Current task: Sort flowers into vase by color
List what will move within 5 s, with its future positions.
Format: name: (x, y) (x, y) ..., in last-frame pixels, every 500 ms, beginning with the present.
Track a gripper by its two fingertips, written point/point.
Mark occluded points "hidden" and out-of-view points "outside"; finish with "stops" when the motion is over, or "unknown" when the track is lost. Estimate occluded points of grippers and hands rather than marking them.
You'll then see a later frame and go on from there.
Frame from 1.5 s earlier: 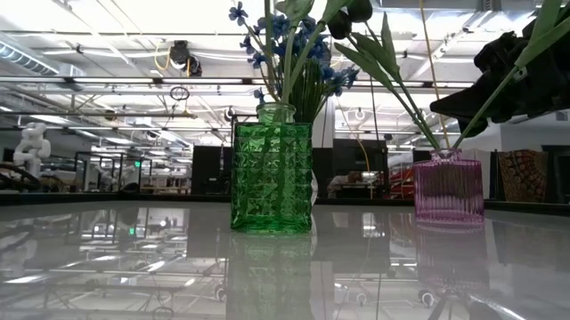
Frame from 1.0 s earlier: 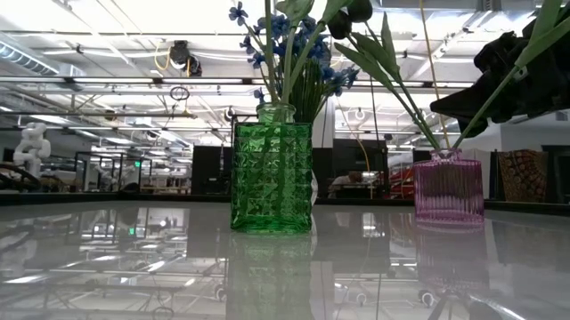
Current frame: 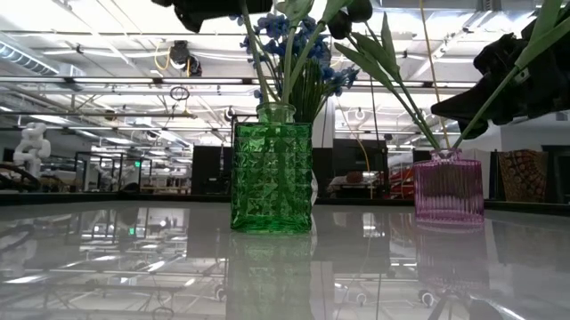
robot's left gripper: (273, 1)/outside (258, 4)/outside (206, 17)/(200, 8) (185, 65)/(182, 59) (191, 100)/(191, 100) (168, 104)/(167, 104) (164, 104)/(164, 104) (154, 96)/(154, 96) (146, 81)/(146, 81) (137, 75)/(137, 74) (143, 76)/(143, 76)
robot's right gripper: (430, 108)/(430, 108) (435, 101)/(435, 101) (439, 97)/(439, 97) (441, 91)/(441, 91) (443, 99)/(443, 99) (443, 99)/(443, 99) (447, 91)/(447, 91) (456, 74)/(456, 74) stops

